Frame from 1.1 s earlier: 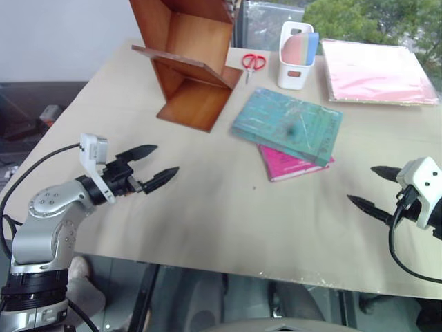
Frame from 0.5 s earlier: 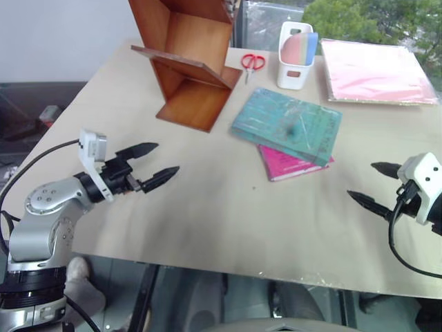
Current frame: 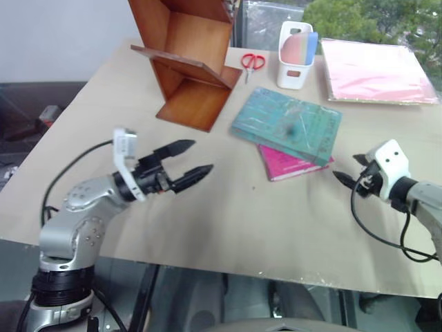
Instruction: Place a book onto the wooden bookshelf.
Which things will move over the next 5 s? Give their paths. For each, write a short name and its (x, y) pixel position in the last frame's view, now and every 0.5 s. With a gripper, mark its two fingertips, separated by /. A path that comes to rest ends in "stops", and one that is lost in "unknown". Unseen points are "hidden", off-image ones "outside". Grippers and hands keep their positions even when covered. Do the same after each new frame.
teal book: (287, 126) (284, 125) (279, 123) (278, 122) (281, 123) (285, 124) (287, 128) (289, 131) (296, 116) (303, 75) (306, 45)
left gripper: (195, 141)/(213, 165) (211, 150)/(224, 179) (221, 160)/(228, 197) (225, 157)/(231, 187) (244, 137)/(238, 146) (256, 116)/(248, 132) (258, 122)/(252, 135) (261, 128)/(257, 138) (265, 116)/(261, 121) (271, 82)/(267, 80) (275, 56)/(272, 47)
right gripper: (332, 172)/(352, 156) (319, 168)/(329, 161) (304, 169)/(312, 166) (301, 173)/(310, 166) (295, 175)/(316, 148) (307, 189)/(332, 162) (307, 183)/(333, 156) (307, 178)/(334, 150) (314, 164)/(344, 137) (330, 141)/(364, 114) (338, 125)/(375, 99)

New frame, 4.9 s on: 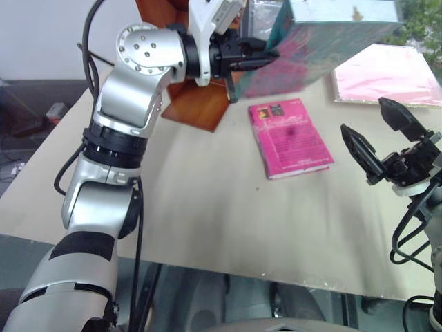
teal book: (314, 41) (274, 59) (250, 41) (222, 35) (191, 29) (176, 44) (175, 48) (173, 52) (172, 54) (170, 54) (168, 54)
pink book: (291, 139) (287, 138) (285, 137) (282, 137) (280, 136) (278, 136) (275, 136) stops
left gripper: (279, 55)/(275, 47) (260, 57)/(261, 48) (233, 34)/(238, 22) (204, 29)/(209, 16) (174, 25)/(179, 12) (155, 45)/(161, 34) (161, 51)/(166, 41) (167, 57)/(171, 48) (175, 64)/(183, 61) (185, 75)/(205, 90) (195, 120)/(220, 142)
right gripper: (342, 124)/(379, 98) (323, 132)/(357, 102) (309, 127)/(339, 97) (304, 123)/(334, 93) (300, 122)/(328, 90) (296, 122)/(323, 89) (294, 124)/(321, 90) (293, 126)/(320, 92) (294, 134)/(319, 100) (290, 153)/(312, 123) (293, 176)/(310, 151)

